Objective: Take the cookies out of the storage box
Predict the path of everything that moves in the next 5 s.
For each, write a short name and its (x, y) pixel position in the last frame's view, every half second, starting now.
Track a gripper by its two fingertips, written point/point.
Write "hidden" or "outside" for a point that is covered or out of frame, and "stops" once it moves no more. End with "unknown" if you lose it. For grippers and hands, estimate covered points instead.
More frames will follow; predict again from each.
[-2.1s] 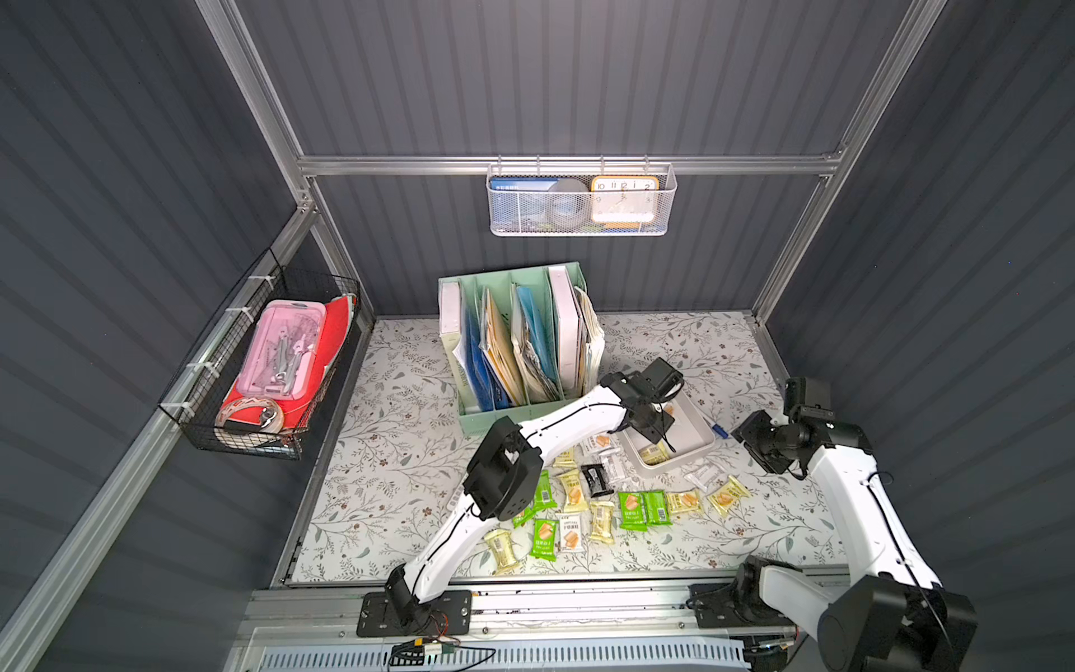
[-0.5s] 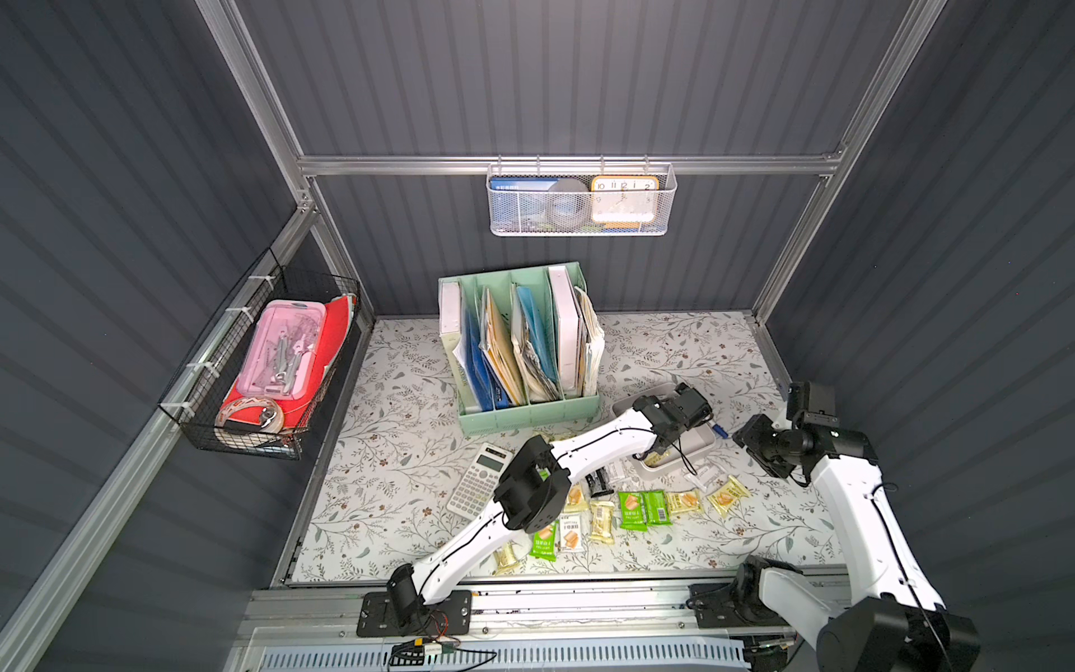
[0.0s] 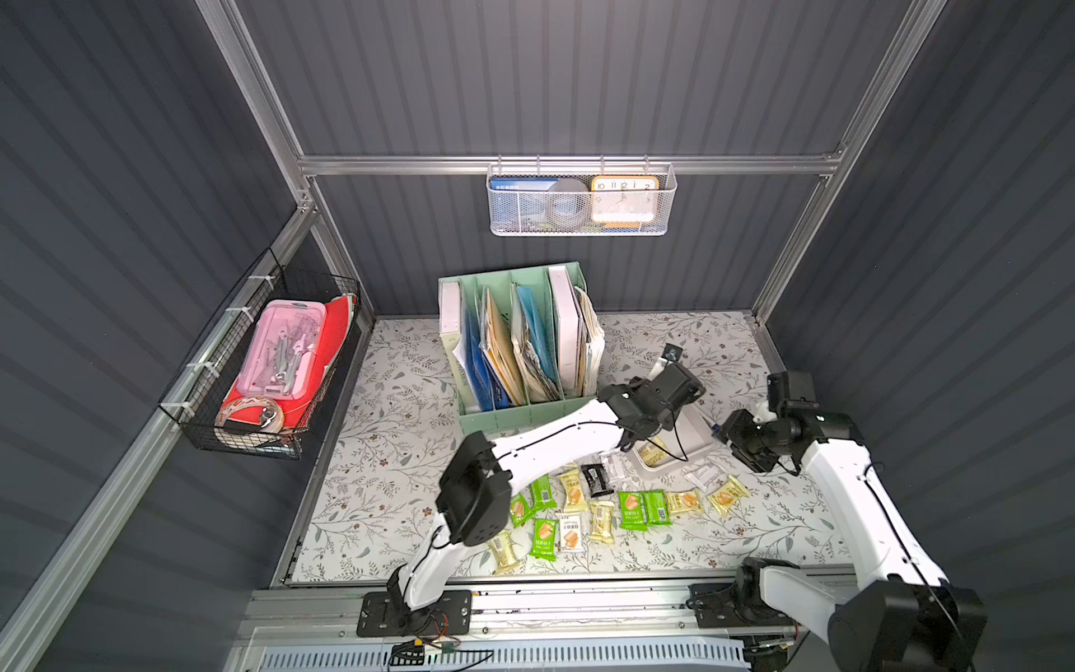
yellow cookie packet: (655, 452) (655, 452) (655, 452) (655, 452) (649, 446) (643, 437) (642, 440) (640, 440) (640, 438) (642, 435) (633, 445)
left gripper: (650, 438)/(665, 428) (596, 427)/(610, 420) (562, 414)/(575, 407) (549, 415)/(563, 408) (548, 415)/(561, 408) (546, 415)/(559, 409) (538, 418)/(551, 411) (532, 422)/(546, 415) (530, 422)/(543, 416) (521, 429)/(534, 422) (494, 444)/(508, 439)
right gripper: (714, 430)/(724, 442) (657, 413)/(677, 435) (646, 420)/(671, 443) (643, 428)/(667, 450) (638, 428)/(662, 449) (634, 421)/(657, 443) (632, 428)/(652, 448) (632, 430)/(648, 448) (633, 429)/(649, 444) (639, 425)/(652, 438) (631, 433)/(645, 444)

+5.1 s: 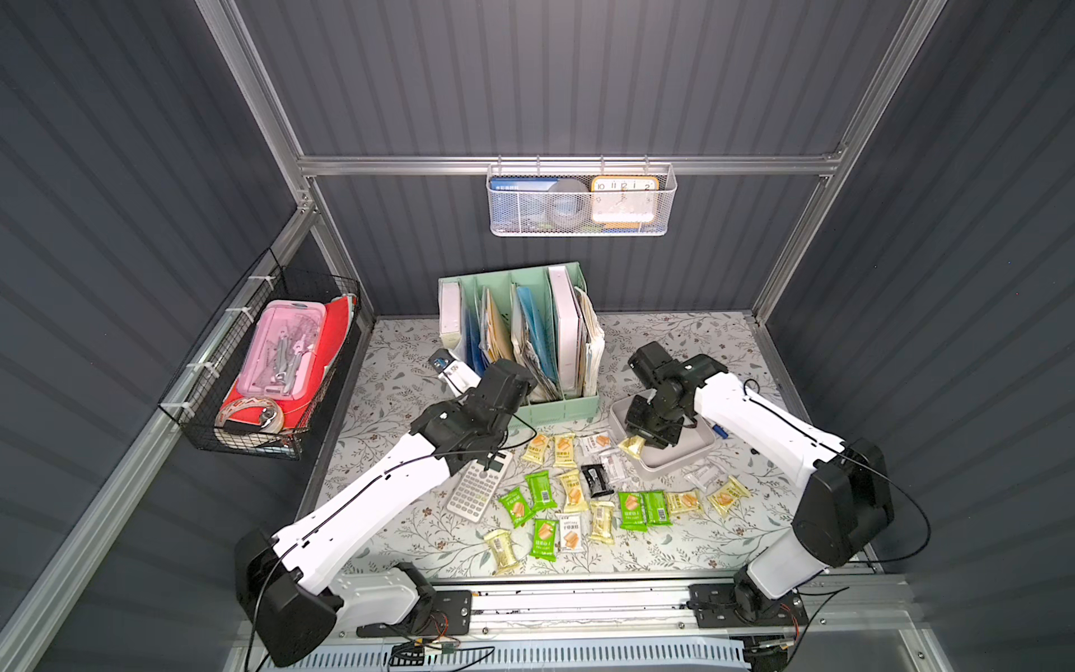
yellow cookie packet: (632, 447) (565, 458) (524, 465) stops
white and orange cookie packet: hidden hidden (669, 408) (669, 408) hidden hidden hidden (667, 414) (667, 415) (671, 415) (701, 430)
left gripper: (489, 447)/(502, 442) (452, 483)/(466, 478) (435, 500)/(449, 495) (441, 495)/(454, 490) (455, 482)/(469, 477) (468, 475)/(482, 470) (487, 460)/(502, 452) (504, 427)/(521, 417) (496, 417)/(511, 409) (488, 408)/(504, 403) (486, 409)/(501, 404)
right gripper: (630, 435)/(643, 445) (560, 447)/(574, 454) (517, 452)/(534, 457) (513, 449)/(534, 453) (604, 435)/(620, 443) (656, 421)/(672, 427) (656, 414)/(676, 418) (653, 409)/(677, 412) (654, 411)/(675, 415) (659, 410)/(678, 414) (692, 421)/(707, 429)

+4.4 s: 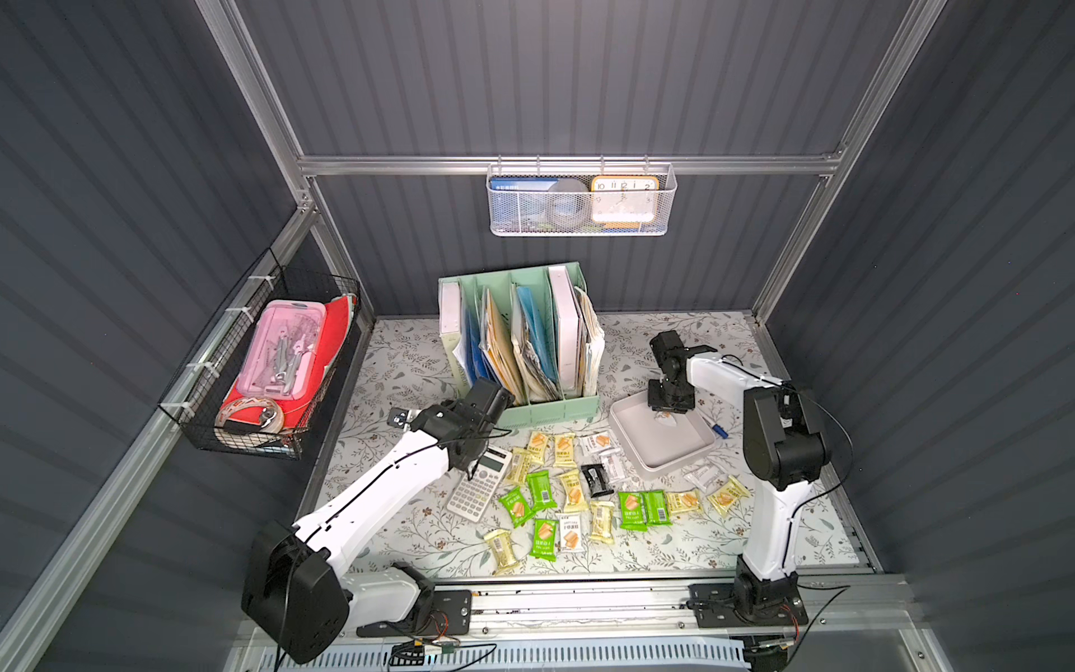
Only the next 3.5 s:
white and orange cookie packet: (667, 413) (697, 428) (727, 443) (728, 450) (726, 455) (726, 455) (726, 455) hidden
left gripper: (489, 408)/(504, 403) (486, 409)/(502, 404) (484, 410)/(499, 405) (464, 395)/(480, 393) (439, 381)/(458, 380) (401, 403)/(447, 387) (390, 406)/(445, 388) (385, 409)/(439, 388)
right gripper: (655, 408)/(674, 412) (687, 419)/(703, 427) (720, 430)/(733, 443) (736, 422)/(749, 435) (748, 412)/(760, 424) (727, 419)/(739, 430) (712, 423)/(723, 435) (693, 417)/(701, 435)

